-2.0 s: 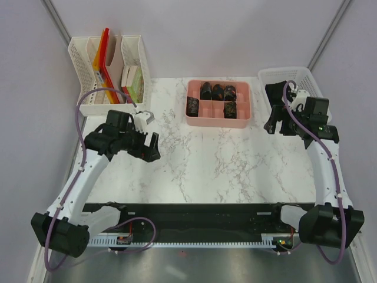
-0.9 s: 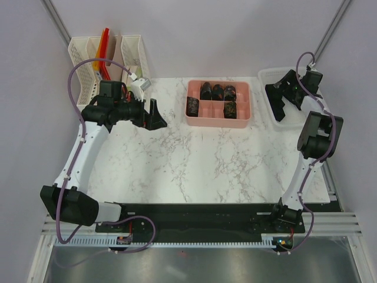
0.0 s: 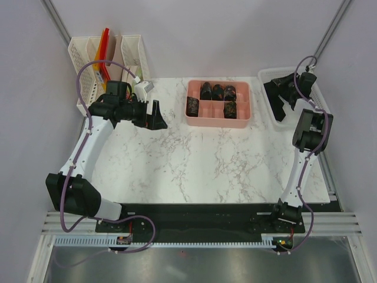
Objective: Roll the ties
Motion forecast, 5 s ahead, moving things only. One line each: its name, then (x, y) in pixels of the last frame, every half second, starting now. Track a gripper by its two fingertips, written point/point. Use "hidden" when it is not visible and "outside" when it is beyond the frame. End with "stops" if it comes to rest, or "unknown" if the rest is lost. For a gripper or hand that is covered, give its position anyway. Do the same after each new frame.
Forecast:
black necktie: (276, 98) (295, 59) (293, 99) (265, 129) (230, 150) (209, 161) (200, 168) (186, 168) (185, 168) (183, 168) (188, 167)
robot's left gripper: (153, 122)/(167, 126) (151, 117)/(165, 121) (154, 114)/(166, 122) (157, 113)/(167, 129) (177, 124)/(179, 149) (192, 140)/(190, 165) (178, 156)/(178, 159) (139, 145)/(139, 146) (139, 153)/(140, 155) (140, 149)/(141, 152) (141, 149)/(141, 151)
robot's right gripper: (275, 80)/(275, 80) (305, 44)/(305, 44) (305, 47)/(305, 47) (254, 98)/(254, 98) (201, 140)/(201, 140) (188, 156)/(188, 156) (184, 153)/(184, 153) (167, 145)/(169, 142) (208, 159)/(214, 154) (220, 178)/(224, 173) (228, 175)/(228, 175)

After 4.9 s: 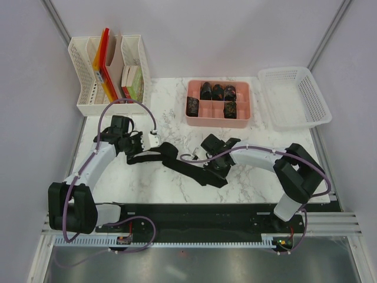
black necktie: (183, 167) (204, 165) (219, 164) (220, 164) (219, 164) (216, 164) (214, 165) stops
robot's left gripper: (140, 149)/(141, 151) (151, 153)/(151, 158) (140, 141)/(143, 155) (141, 151)/(140, 166) (139, 152)/(138, 157) (132, 155)/(132, 161) (134, 150)/(134, 161) (134, 149)/(134, 160) (120, 139)/(125, 151) (119, 150)/(128, 152) (122, 158)/(125, 158)
robot's right gripper: (221, 177)/(221, 177) (264, 167)/(264, 167) (272, 157)/(277, 149) (248, 162)/(251, 155) (243, 165)/(246, 155) (242, 171)/(244, 163) (249, 176)/(251, 159) (253, 177)/(253, 166) (247, 169)/(248, 153) (228, 156)/(232, 146) (235, 166)/(239, 159)

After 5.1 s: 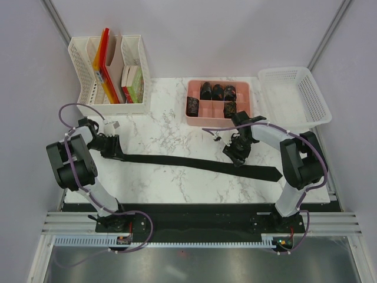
robot's left gripper: (122, 158)/(125, 158) (122, 155)/(122, 155) (142, 149)/(142, 149) (153, 154)/(153, 154) (151, 158)/(151, 158) (152, 159)/(152, 159) (151, 161)/(156, 160) (153, 158)/(153, 157) (153, 160)/(153, 160) (154, 160)/(154, 160) (144, 153)/(147, 152)
robot's right gripper: (236, 166)/(239, 159) (234, 164)/(237, 158) (210, 146)/(214, 143) (178, 149)/(182, 148) (164, 148)/(167, 148) (162, 152)/(167, 152) (158, 154)/(163, 156) (160, 156)/(164, 158) (155, 159)/(158, 161) (155, 160)/(158, 161) (158, 161)/(158, 161)

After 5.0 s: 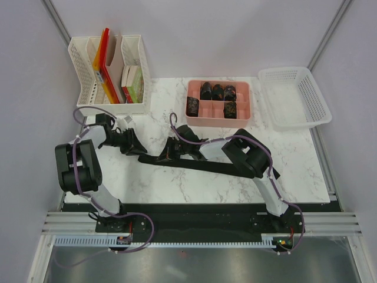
robot's left gripper: (144, 153)/(147, 151) (135, 156)/(143, 155) (138, 149)/(139, 161) (144, 150)/(145, 158) (136, 155)/(142, 156) (139, 159)/(141, 159) (136, 156)/(140, 157) (136, 157)/(140, 157) (141, 156)/(141, 156) (152, 159)/(152, 159) (154, 160)/(154, 160)

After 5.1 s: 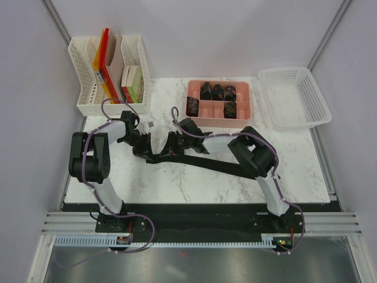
robot's left gripper: (154, 160)/(154, 160) (154, 160)/(154, 160) (151, 157)/(151, 157) (152, 160)/(152, 160) (152, 160)/(152, 160) (150, 159)/(153, 159) (149, 145)/(155, 155) (153, 154)/(152, 168) (157, 152)/(155, 163) (151, 150)/(152, 164) (128, 130)/(141, 133)

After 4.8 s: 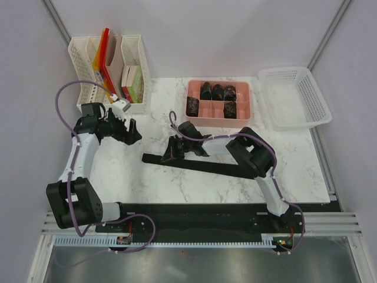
robot's left gripper: (128, 129)/(141, 137) (135, 158)/(144, 154) (140, 158)/(145, 156) (152, 154)/(152, 154) (159, 158)/(159, 158) (157, 157)/(157, 157) (157, 157)/(157, 157) (157, 157)/(157, 157) (148, 156)/(157, 155) (144, 150)/(149, 164) (153, 157)/(152, 173)
robot's right gripper: (162, 161)/(162, 161) (160, 160)/(160, 160) (160, 160)/(160, 160) (160, 160)/(160, 160) (161, 159)/(161, 159) (163, 158)/(165, 158) (161, 155)/(168, 156) (162, 157)/(167, 157) (165, 157)/(165, 157) (163, 160)/(163, 160) (163, 165)/(163, 165)

